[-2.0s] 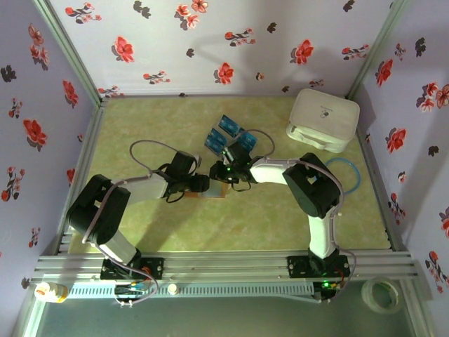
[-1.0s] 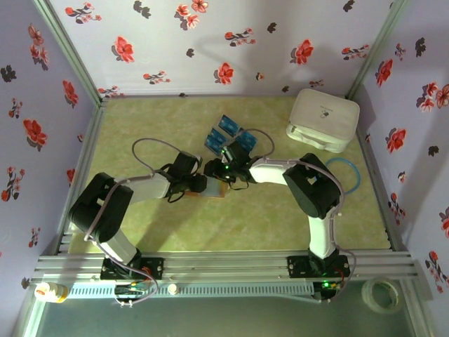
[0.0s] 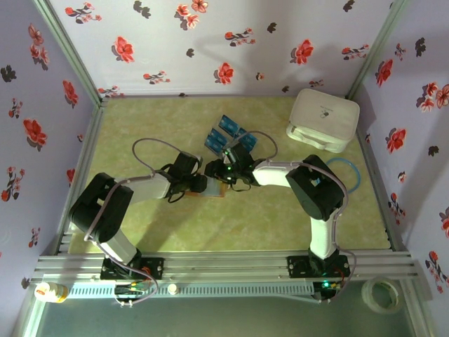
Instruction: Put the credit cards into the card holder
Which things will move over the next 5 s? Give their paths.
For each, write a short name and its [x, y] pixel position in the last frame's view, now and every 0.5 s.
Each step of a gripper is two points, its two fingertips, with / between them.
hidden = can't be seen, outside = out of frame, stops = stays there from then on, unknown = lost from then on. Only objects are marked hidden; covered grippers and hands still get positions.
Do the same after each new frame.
robot's left gripper: [196, 182]/[204, 182] [196, 181]/[205, 182] [193, 182]/[203, 183] [183, 173]/[198, 173] [168, 164]/[189, 160] [165, 165]/[188, 160] [165, 166]/[188, 161] [166, 170]/[189, 165] [169, 174]/[192, 170] [176, 177]/[199, 174] [178, 179]/[201, 177]
robot's right gripper: [206, 173]/[214, 176] [205, 171]/[212, 174] [208, 174]/[214, 178] [206, 175]/[213, 178] [194, 169]/[202, 173] [190, 175]/[200, 179] [193, 172]/[203, 176] [217, 174]/[230, 175] [231, 180]/[233, 180] [244, 183]/[244, 183] [242, 184]/[251, 185]

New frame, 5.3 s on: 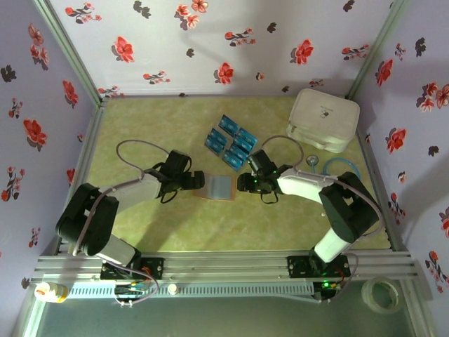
robot's left gripper: [177, 181]/[200, 179] [176, 177]/[199, 175] [168, 174]/[191, 170] [165, 174]/[188, 169] stops
robot's right gripper: [242, 185]/[254, 186] [237, 161]/[251, 162] [234, 152]/[247, 150] [226, 137]/[237, 134] [223, 134]/[232, 130] [222, 133]/[229, 129] [221, 131]/[226, 128] [220, 132]/[227, 128] [217, 134]/[223, 130] stops

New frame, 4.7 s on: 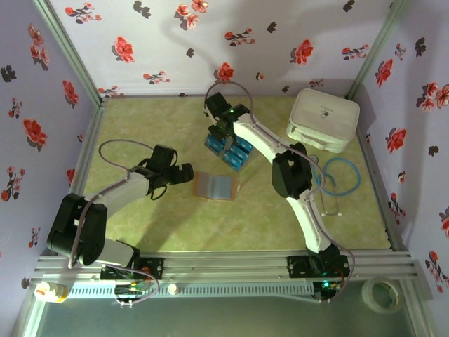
blue credit card: [218, 138] [219, 138] [219, 138] [219, 138] [218, 136] [221, 154] [219, 169] [215, 175] [219, 182] [222, 186] [224, 186]
robot's left gripper: [165, 177]/[188, 172] [165, 177]/[188, 172] [165, 177]/[188, 172] [165, 177]/[188, 172] [165, 177]/[188, 172] [169, 174]/[193, 173] [174, 175]/[198, 178] [176, 176]/[200, 179] [175, 179]/[198, 183] [173, 185]/[196, 188] [172, 183]/[196, 186]
robot's right gripper: [220, 134]/[224, 131] [221, 133]/[224, 132] [221, 131]/[222, 130] [222, 130]/[222, 130] [217, 125]/[217, 125] [225, 142]/[225, 142] [224, 167]/[224, 167] [219, 173]/[219, 173] [224, 182]/[224, 182] [226, 183]/[226, 183] [229, 183]/[229, 183]

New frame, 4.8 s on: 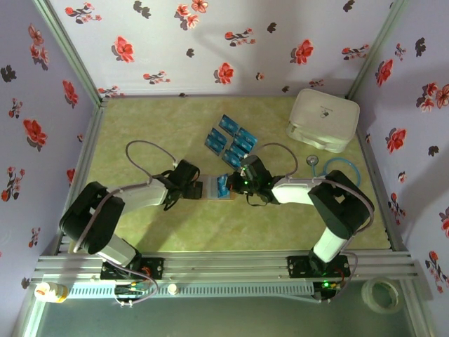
robot's left gripper: [172, 186]/[196, 188] [176, 173]/[200, 177] [177, 179]/[200, 184] [172, 186]/[195, 191] stops

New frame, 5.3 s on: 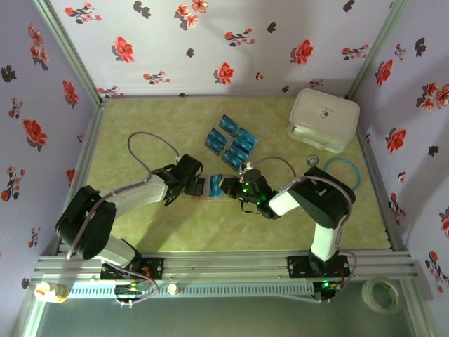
robot's left gripper: [173, 180]/[197, 184] [176, 176]/[200, 181] [175, 184]/[198, 189] [175, 185]/[199, 189] [175, 181]/[200, 185] [172, 188]/[196, 192] stops

